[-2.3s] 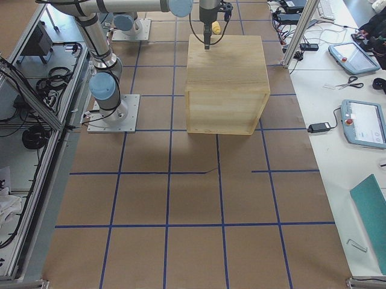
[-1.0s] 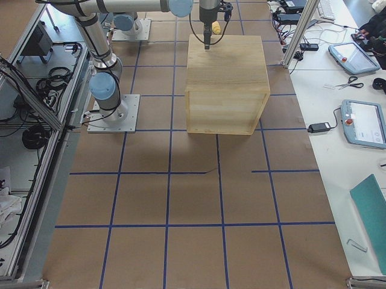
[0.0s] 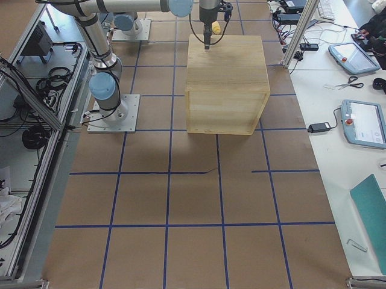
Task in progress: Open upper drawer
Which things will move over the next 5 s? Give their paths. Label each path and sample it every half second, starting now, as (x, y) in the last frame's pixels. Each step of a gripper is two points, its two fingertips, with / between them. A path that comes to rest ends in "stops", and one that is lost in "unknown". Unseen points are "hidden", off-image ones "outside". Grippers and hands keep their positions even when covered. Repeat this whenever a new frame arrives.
robot's left gripper: outside outside outside outside/(212, 2) (212, 8)/(216, 14) (215, 20)/(220, 25) (218, 31)/(224, 35) (218, 36)/(223, 41) (217, 40)/(222, 45) (216, 42)/(221, 47) (216, 44)/(221, 49)

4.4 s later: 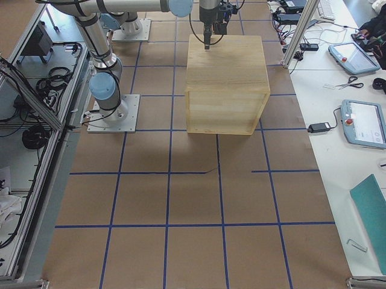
wooden upper drawer: hidden hidden hidden hidden hidden (226, 60) (225, 56) (225, 52) (225, 49) (225, 46) (225, 44)
robot's left gripper: (216, 42)/(221, 47) (216, 43)/(221, 49) (216, 44)/(221, 50) (218, 42)/(222, 48) (219, 40)/(223, 46) (220, 37)/(224, 44) (222, 32)/(225, 39) (223, 29)/(227, 36) (224, 26)/(228, 33) (225, 24)/(229, 31) (226, 21)/(230, 28)

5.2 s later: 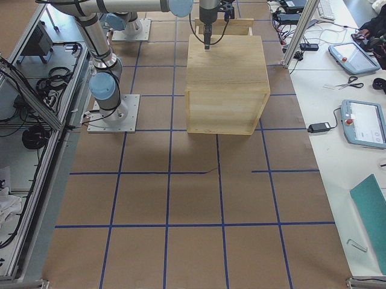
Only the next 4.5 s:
robot's left gripper: (226, 20)/(230, 27) (226, 19)/(230, 27) (227, 17)/(230, 25) (226, 15)/(230, 22) (223, 6)/(227, 13) outside outside outside outside outside

